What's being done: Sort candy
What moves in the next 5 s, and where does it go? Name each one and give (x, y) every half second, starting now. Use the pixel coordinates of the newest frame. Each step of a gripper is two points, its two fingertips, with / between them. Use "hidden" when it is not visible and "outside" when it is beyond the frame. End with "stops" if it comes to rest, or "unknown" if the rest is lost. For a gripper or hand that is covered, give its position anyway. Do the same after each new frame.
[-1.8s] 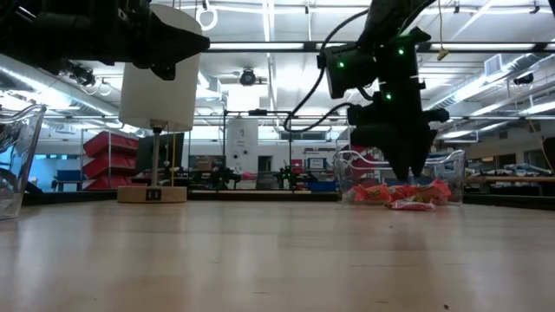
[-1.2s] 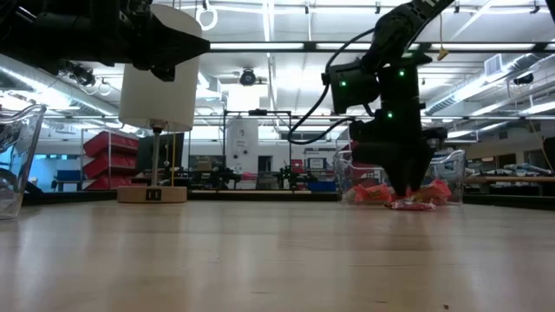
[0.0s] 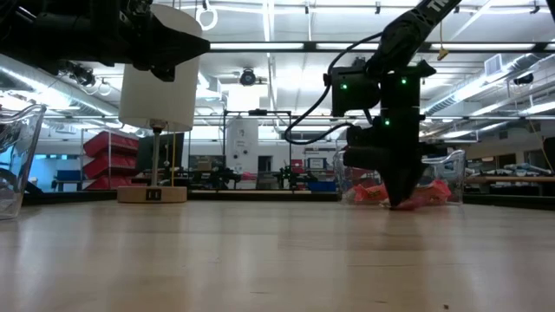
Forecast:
yellow wrapped candy: (393, 204) (387, 197) (382, 172) (402, 85) (443, 30) hidden hidden hidden hidden hidden hidden
robot's right gripper: (396, 207)/(401, 206) (392, 200)/(392, 200) (382, 171)/(382, 171) (385, 89)/(385, 89) outside outside outside outside outside outside outside

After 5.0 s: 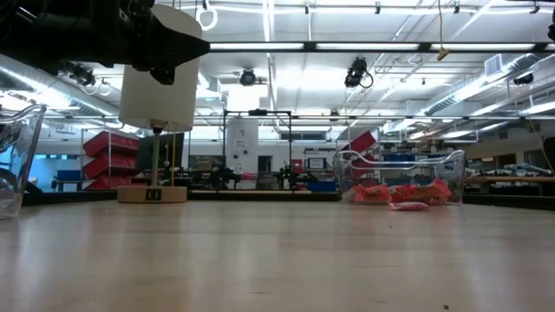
robot's right gripper: outside outside (471, 53)/(473, 55) (398, 81)/(400, 82) (376, 91)/(378, 92) (366, 121)/(368, 121) (369, 156)/(373, 155) (379, 175)/(385, 173) (385, 186)/(391, 183) stops

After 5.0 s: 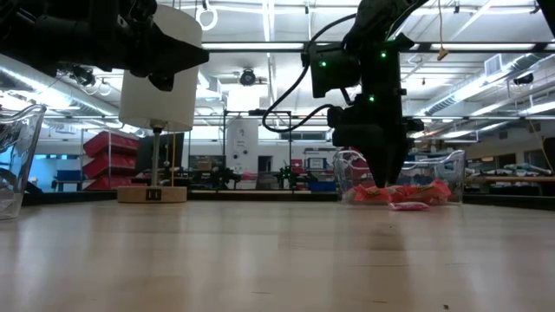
pink wrapped candy: (408, 206) (408, 206) (408, 206) (408, 206) (407, 206) (402, 205) (404, 205) (418, 153) (519, 45) hidden hidden
robot's right gripper: (382, 187)/(392, 182) (380, 185)/(392, 181) (389, 198)/(403, 193) (392, 212)/(407, 207) (393, 212)/(405, 208) (389, 205)/(393, 204) (393, 202)/(394, 202) (407, 151)/(407, 151) (515, 40)/(515, 40) outside outside

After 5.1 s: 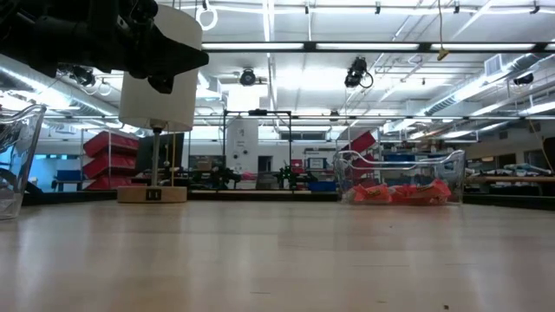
robot's left gripper: (208, 59)/(208, 59) (208, 59)/(208, 58) (207, 56)/(207, 55) (201, 26)/(201, 25) (200, 20)/(200, 20) (200, 8)/(200, 8) (199, 4)/(199, 4) outside outside (59, 57)/(58, 56) outside

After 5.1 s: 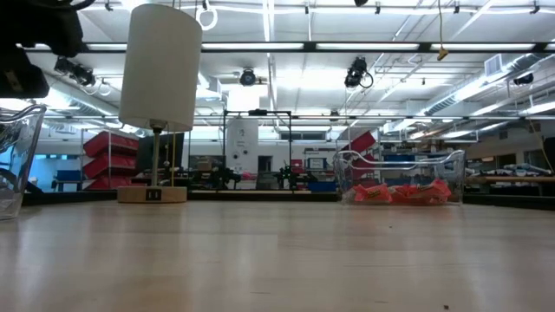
clear bin of assorted candies: (14, 162) (14, 162) (14, 162) (14, 162) (14, 162) (14, 162) (14, 162) (14, 162) (16, 163) (23, 163) (40, 161)
robot's left gripper: outside outside outside outside outside outside outside outside outside outside (36, 124)/(35, 123)
robot's right gripper: outside (300, 6)/(300, 6) stops

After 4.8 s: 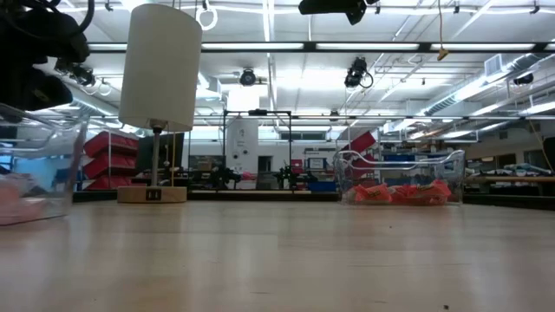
clear bin of assorted candies: (33, 164) (50, 156) (71, 147) (95, 149) (106, 150) (108, 151) (112, 151) (121, 153) stops
robot's left gripper: (10, 119)/(9, 119) (67, 125)/(67, 125) (104, 118)/(104, 117) (132, 121)/(132, 121) (135, 125)/(135, 125) (72, 97)/(62, 91) (43, 139)/(43, 138) (103, 129)/(103, 129) (80, 97)/(79, 97) (52, 96)/(52, 96) (85, 134)/(85, 134)
robot's right gripper: (301, 10)/(301, 10) (301, 10)/(301, 10) (301, 10)/(301, 10) (302, 10)/(302, 10) (304, 2)/(304, 2) (304, 2)/(304, 2) (304, 2)/(304, 2) (304, 2)/(304, 2) (289, 75)/(289, 75) (245, 133)/(245, 133) (242, 135)/(242, 135)

